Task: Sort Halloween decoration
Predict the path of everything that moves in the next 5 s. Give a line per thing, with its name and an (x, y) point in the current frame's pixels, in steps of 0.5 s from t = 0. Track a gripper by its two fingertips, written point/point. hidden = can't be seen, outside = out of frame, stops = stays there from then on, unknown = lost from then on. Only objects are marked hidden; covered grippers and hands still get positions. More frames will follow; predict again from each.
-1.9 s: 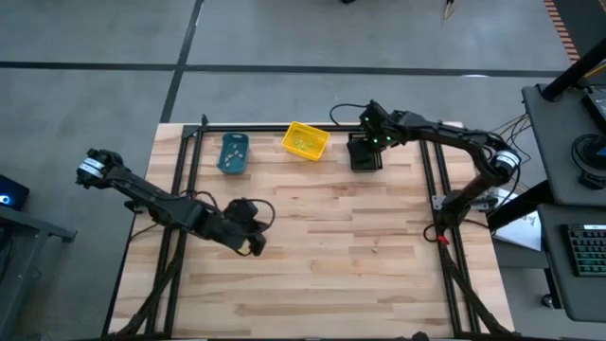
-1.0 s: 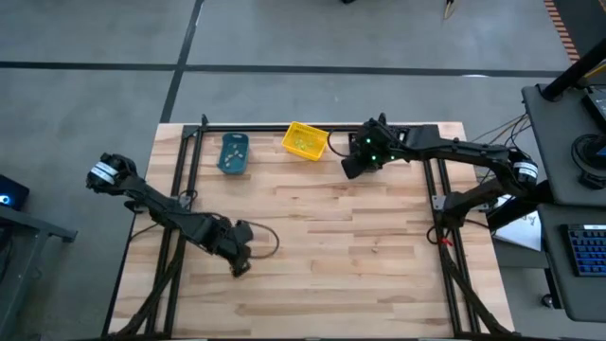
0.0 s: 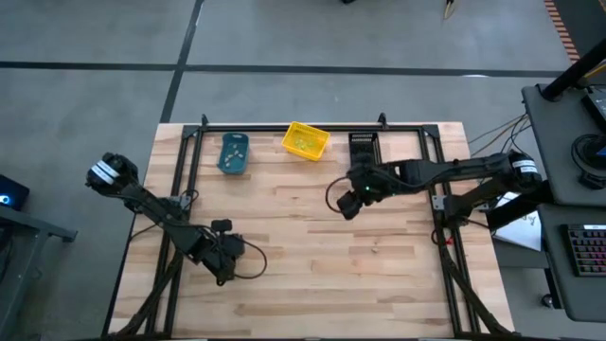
robot's left gripper: (238, 248)/(239, 255) (238, 254)/(238, 256) (244, 259)/(244, 259) (251, 254)/(251, 255) (244, 251)/(245, 258) (244, 249)/(246, 257) (247, 248)/(250, 256) (243, 256)/(246, 265) (247, 251)/(246, 260) (245, 251)/(245, 259) (245, 253)/(245, 256)
robot's right gripper: (340, 202)/(345, 198) (341, 211)/(346, 207) (337, 216)/(342, 212) (329, 221)/(333, 216) (322, 234)/(326, 230) (311, 243)/(316, 241) (311, 251)/(316, 247) (309, 256)/(314, 253) stops

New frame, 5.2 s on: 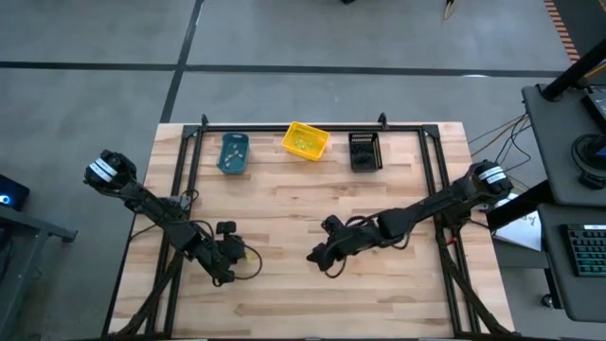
small yellow-green decoration: (251, 259) (259, 260) (259, 260) (262, 260) (264, 260) hidden hidden hidden hidden (270, 253) (270, 253)
robot's left gripper: (245, 255)/(245, 255) (252, 253)/(252, 253) (252, 255)/(252, 256) (257, 258)/(257, 260) (257, 258)/(257, 259) (257, 257)/(257, 259) (258, 258)/(258, 259) (257, 259)/(257, 261) (253, 256)/(253, 257) (251, 252)/(251, 254) (263, 257)/(263, 257)
robot's right gripper: (308, 259)/(312, 256) (307, 246)/(311, 243) (290, 256)/(292, 250) (264, 256)/(267, 248) (262, 259)/(266, 250) (260, 261)/(263, 254) (261, 258)/(262, 255) (261, 256)/(261, 256) (266, 250)/(266, 250) (275, 231)/(275, 231) (281, 245)/(281, 245)

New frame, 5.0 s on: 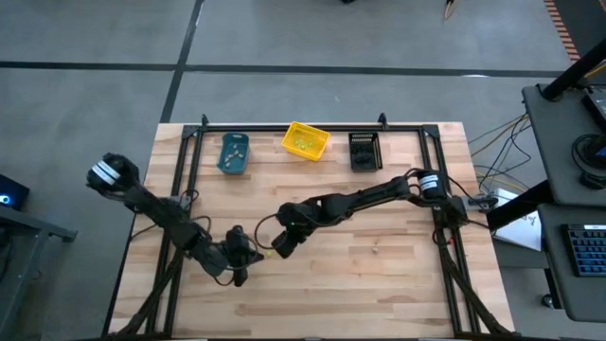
robot's right gripper: (281, 245)/(281, 245) (274, 251)/(277, 249) stops

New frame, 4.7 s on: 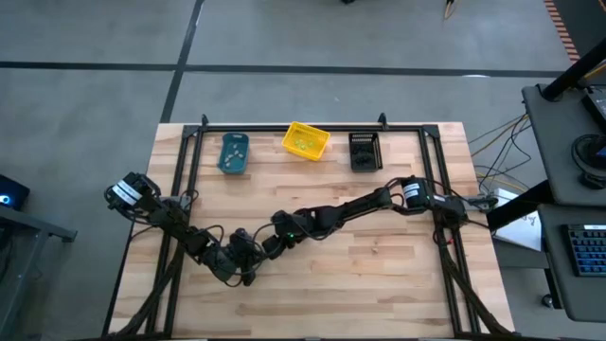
robot's left gripper: (267, 256)/(267, 256) (267, 256)/(267, 256) (267, 255)/(267, 255) (267, 256)/(267, 256) (266, 256)/(266, 256) (265, 255)/(265, 255) (264, 252)/(264, 252) (265, 252)/(265, 252) (266, 254)/(266, 254) (266, 258)/(266, 258) (269, 237)/(269, 237)
robot's right gripper: (268, 251)/(271, 249) (267, 250)/(271, 247) (268, 255)/(272, 252) (271, 252)/(271, 252) (281, 211)/(282, 211) (295, 140)/(295, 140) (299, 136)/(302, 134) (290, 186)/(294, 184) (336, 264)/(340, 258) (378, 259)/(381, 253) (375, 254)/(379, 249)

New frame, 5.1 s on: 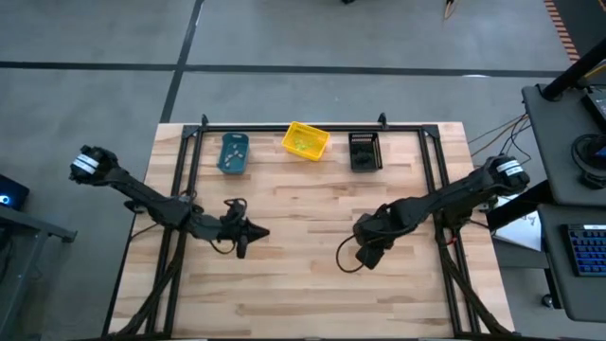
robot's left gripper: (269, 233)/(269, 233) (270, 230)/(270, 230) (273, 229)/(273, 229) (262, 202)/(262, 202) (242, 163)/(242, 163) (246, 165)/(246, 165) (250, 164)/(250, 164) (246, 167)/(246, 167) (248, 191)/(248, 191) (248, 201)/(248, 201) (249, 182)/(249, 182)
robot's right gripper: (371, 255)/(375, 250) (372, 253)/(375, 248) (372, 251)/(372, 251) (318, 226)/(318, 226) (261, 164)/(261, 164) (232, 149)/(233, 149) (237, 158)/(238, 156) (231, 165)/(232, 160) (234, 172)/(234, 169) (261, 174)/(261, 171) (292, 201)/(291, 198)

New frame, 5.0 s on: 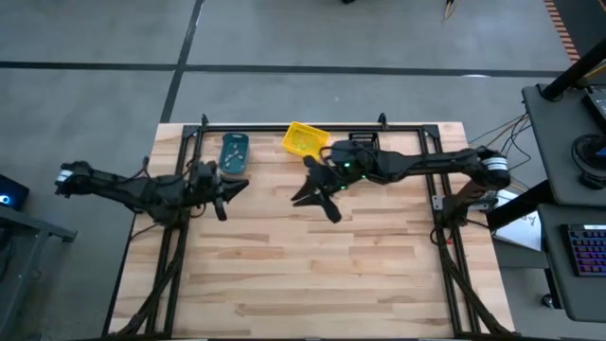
robot's left gripper: (249, 182)/(249, 182) (246, 179)/(246, 179) (228, 180)/(228, 180) (240, 189)/(240, 189) (240, 189)/(240, 189) (241, 190)/(241, 190) (242, 190)/(242, 190) stops
robot's right gripper: (292, 201)/(291, 198) (324, 191)/(323, 188) (343, 182)/(343, 179) (364, 176)/(365, 173) (384, 179)/(385, 176) (388, 177)/(388, 174) (382, 190)/(382, 187) (381, 194)/(381, 191) stops

